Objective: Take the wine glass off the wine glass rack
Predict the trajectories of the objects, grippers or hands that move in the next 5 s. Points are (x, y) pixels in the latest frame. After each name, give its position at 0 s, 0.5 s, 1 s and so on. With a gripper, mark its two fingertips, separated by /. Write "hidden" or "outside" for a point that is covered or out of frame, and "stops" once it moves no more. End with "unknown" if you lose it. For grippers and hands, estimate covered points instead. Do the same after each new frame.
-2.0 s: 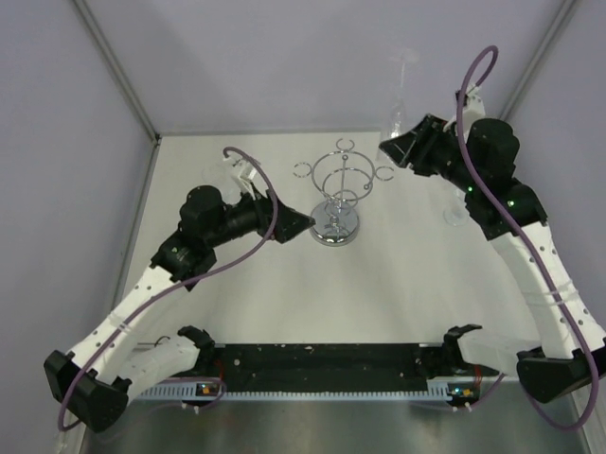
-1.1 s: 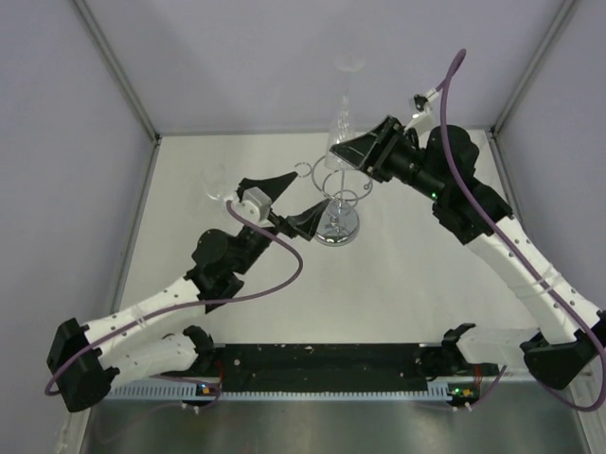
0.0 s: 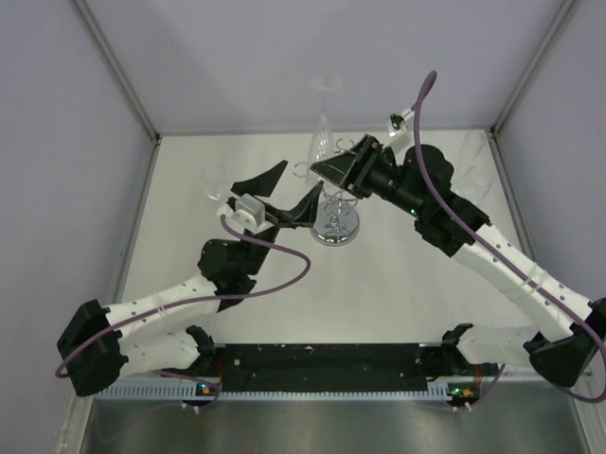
clear wine glass: (322, 141) (325, 139) (323, 141) (347, 146) (338, 144) (282, 137) (265, 176) (256, 205) (254, 211) (257, 203) (259, 199)
robot's left gripper: (287, 162)/(321, 180) (290, 162)/(321, 179) (299, 163)/(318, 174) (308, 168)/(313, 172) (305, 165)/(306, 166) (263, 147)/(264, 147) (237, 177)/(237, 177) (240, 208)/(240, 208) (239, 220)/(239, 220) (243, 205)/(243, 205) (246, 192)/(250, 193)
robot's right gripper: (314, 167)/(323, 172) (315, 168)/(324, 173) (313, 170)/(323, 175) (316, 175)/(326, 180) (332, 178)/(345, 184) (362, 189)/(379, 193) (362, 199)/(382, 201) (359, 206)/(380, 208) (351, 210)/(374, 212) (344, 212)/(367, 216) (342, 211)/(363, 214)

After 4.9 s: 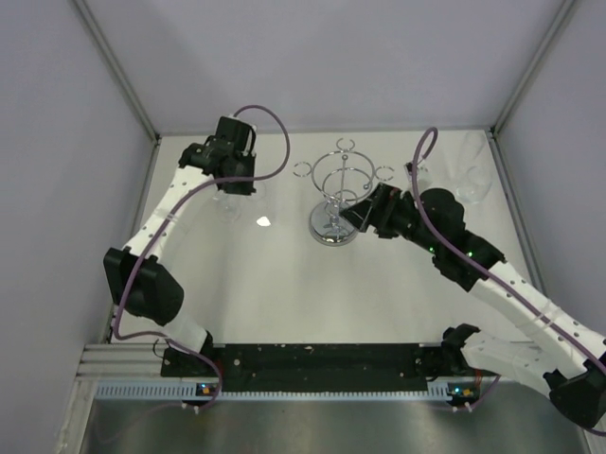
clear wine glass: (258, 199) (261, 201) (265, 204) (277, 214) (285, 235) (284, 244) (282, 245) (288, 245) (296, 245) stops
robot's left gripper: (245, 193)/(248, 193) (247, 194)/(251, 194) (234, 191)/(263, 195) (226, 179)/(261, 182) (228, 195)/(262, 199) (249, 225)/(281, 227) (252, 240)/(279, 239) (265, 249)/(287, 249) (274, 253)/(295, 253) (282, 249)/(301, 249) (284, 252)/(298, 253)
robot's right gripper: (342, 211)/(363, 215) (341, 210)/(362, 214) (338, 212)/(359, 216) (339, 212)/(361, 215) (337, 213)/(359, 217) (337, 214)/(359, 217) (342, 218)/(364, 220) (345, 222)/(367, 224) (347, 226)/(368, 229) stops

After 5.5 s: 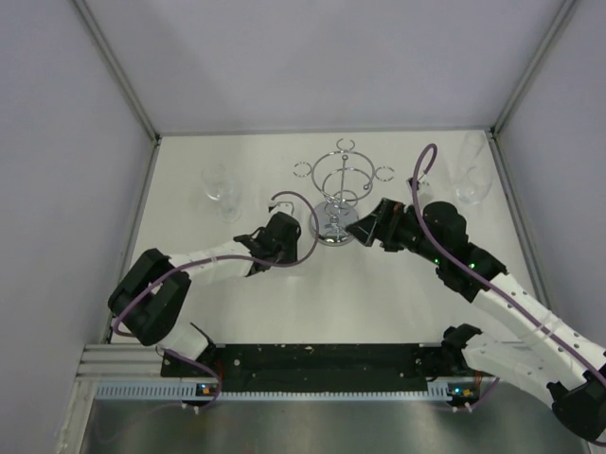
clear wine glass: (293, 245) (292, 245) (289, 240) (308, 260) (325, 277) (334, 286) (337, 287) (344, 279) (377, 250) (434, 217) (423, 198)
robot's left gripper: (286, 255)/(296, 255) (290, 256)/(292, 256) (282, 259)/(284, 259) (291, 286)/(292, 286) (303, 306)/(304, 307) (310, 306)/(311, 308) (314, 309)/(314, 310) (310, 291)/(315, 304) (277, 245)/(296, 262) (256, 235)/(285, 253) (253, 238)/(282, 256)
robot's right gripper: (348, 226)/(369, 229) (348, 229)/(370, 232) (352, 231)/(374, 233) (355, 240)/(376, 238) (354, 262)/(370, 253) (356, 273)/(365, 262) (358, 272)/(359, 270) (358, 271)/(358, 270) (389, 235)/(390, 235) (439, 203)/(440, 203) (427, 180)/(427, 180)

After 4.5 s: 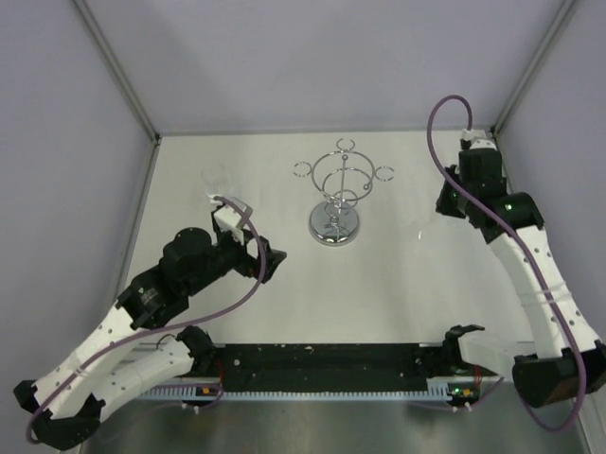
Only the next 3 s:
clear wine glass: (437, 216) (422, 197) (415, 185) (413, 181) stops
robot's left gripper: (255, 234)/(285, 253) (252, 238)/(282, 256) (249, 236)/(279, 253) (247, 235)/(278, 251) (246, 234)/(277, 250) (242, 233)/(274, 247) (238, 229)/(271, 240)
robot's right gripper: (440, 202)/(441, 202) (426, 178)/(427, 178) (419, 170)/(420, 170) (416, 163)/(419, 163) (413, 158)/(420, 159) (401, 140)/(435, 145) (393, 144)/(431, 147)

